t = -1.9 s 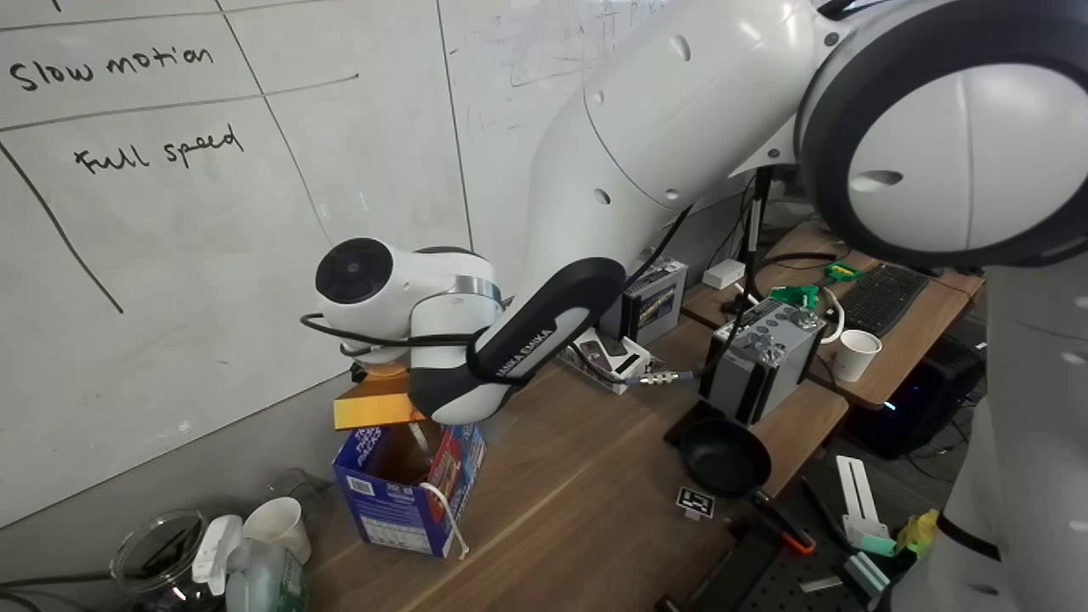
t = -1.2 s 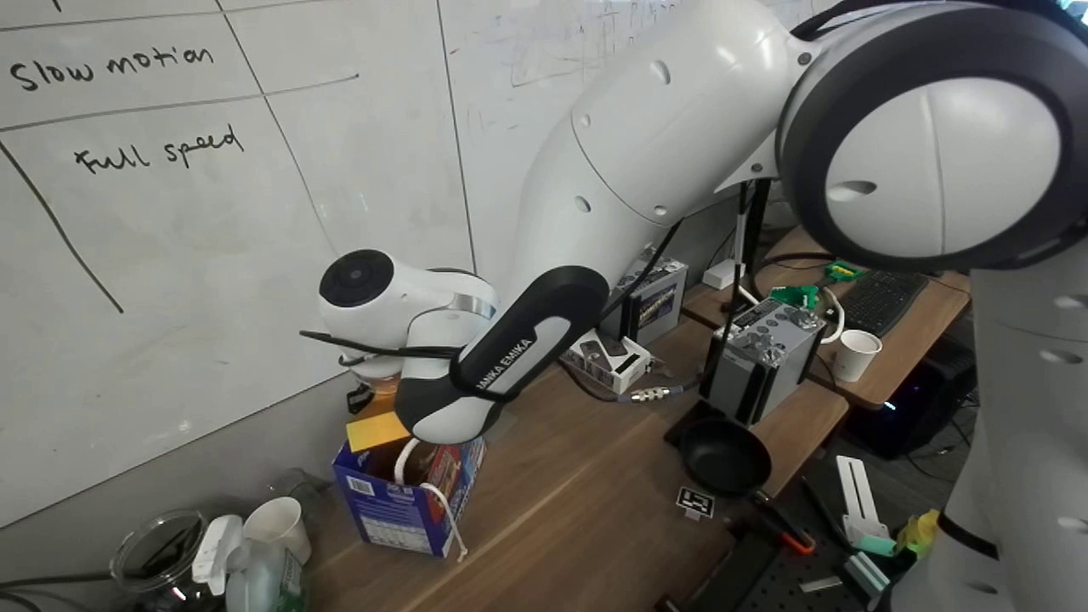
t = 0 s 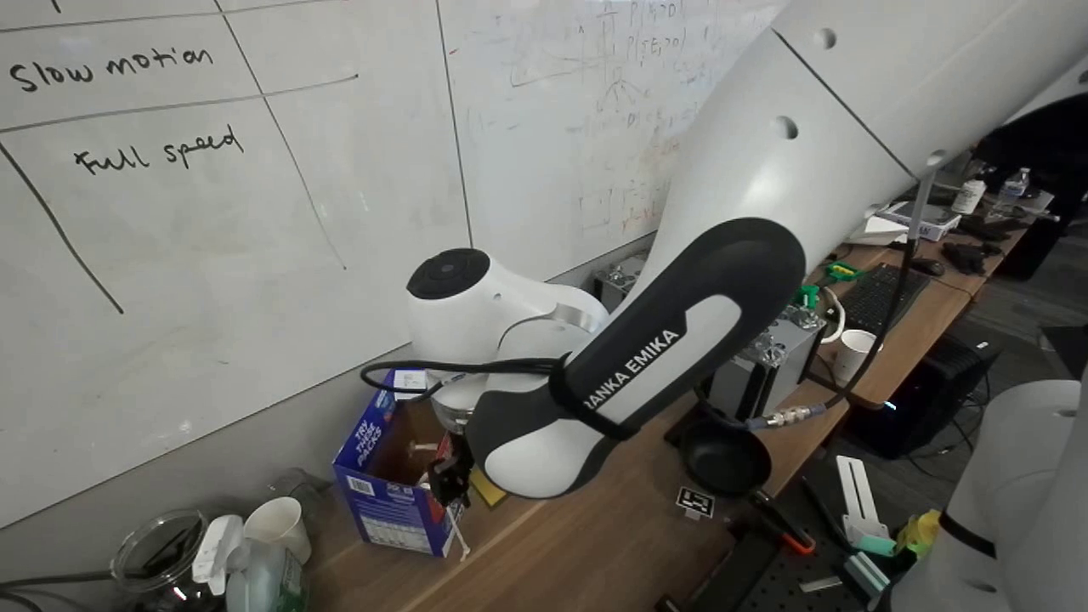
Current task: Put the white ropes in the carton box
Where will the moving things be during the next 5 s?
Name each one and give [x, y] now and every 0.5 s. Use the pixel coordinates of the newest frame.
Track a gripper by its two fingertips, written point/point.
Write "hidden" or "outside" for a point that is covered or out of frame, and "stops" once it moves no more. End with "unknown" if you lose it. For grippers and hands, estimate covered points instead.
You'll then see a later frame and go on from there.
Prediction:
gripper: [516, 455]/[466, 497] [539, 479]/[499, 527] [534, 506]/[501, 557] [517, 533]/[489, 585] [491, 537]/[465, 591] [473, 531]/[452, 586] [464, 517]/[445, 569] [458, 509]/[440, 559] [455, 512]/[438, 563] [455, 513]/[439, 564] [452, 529]/[444, 553]

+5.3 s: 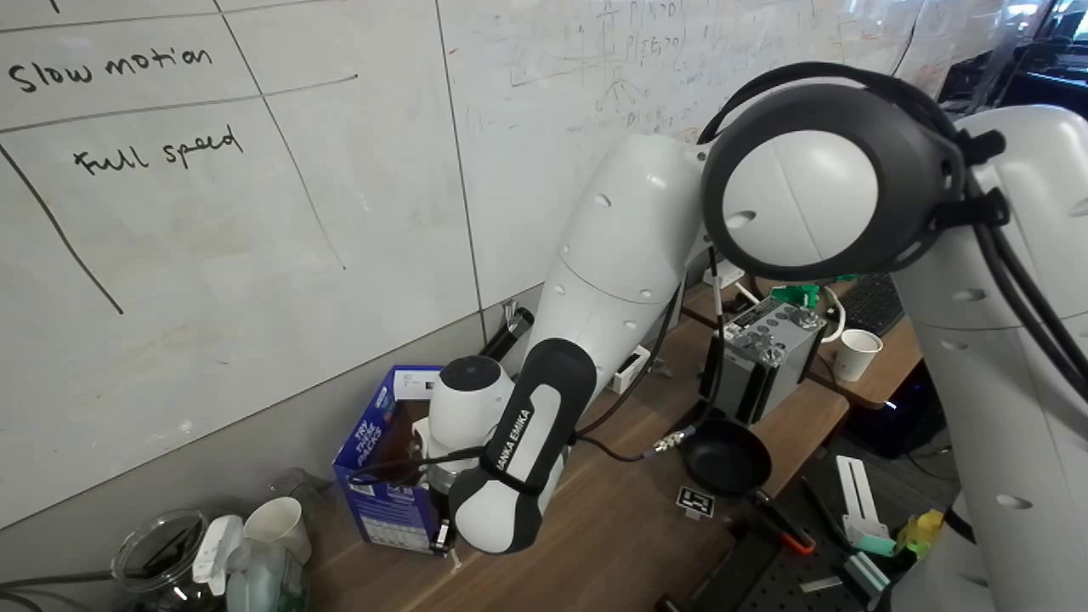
white rope: [439, 508] hidden hidden hidden hidden hidden hidden hidden hidden hidden [403, 473]
gripper: [449, 539]/[448, 543] [448, 534]/[448, 536] [430, 504]/[429, 506] [422, 477]/[421, 479] [405, 455]/[404, 458] [389, 428]/[389, 431] [399, 419]/[398, 421] [393, 426]/[387, 440] [409, 402]/[385, 445] [417, 388]/[383, 436] [445, 388]/[403, 429]

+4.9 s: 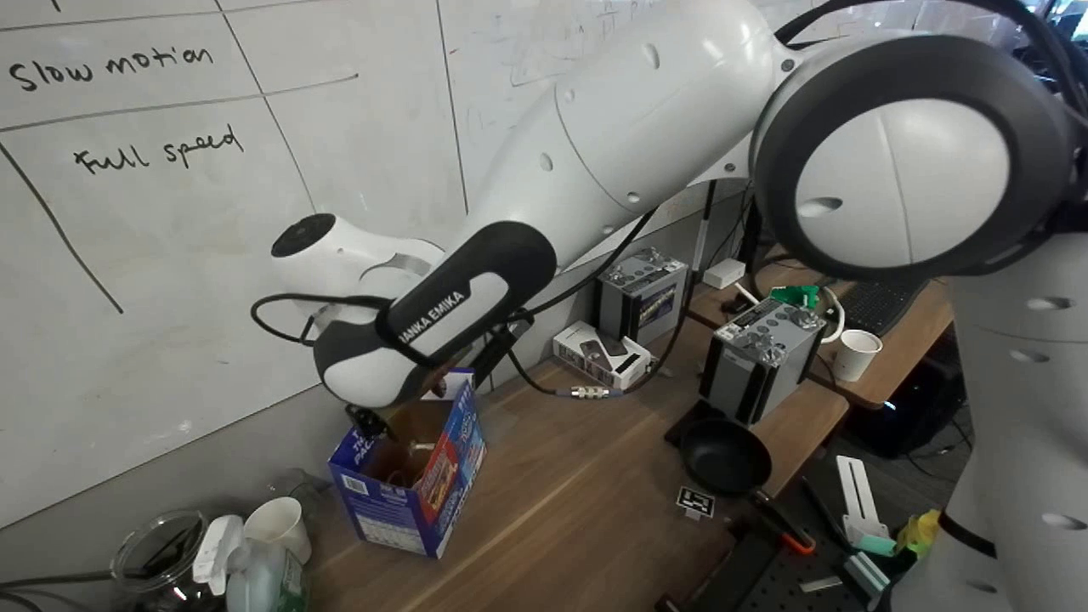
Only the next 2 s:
gripper: [438, 392]/[397, 433] [507, 345]/[461, 383] [605, 295]/[557, 333] [701, 261]/[663, 298] [717, 278]/[689, 315]

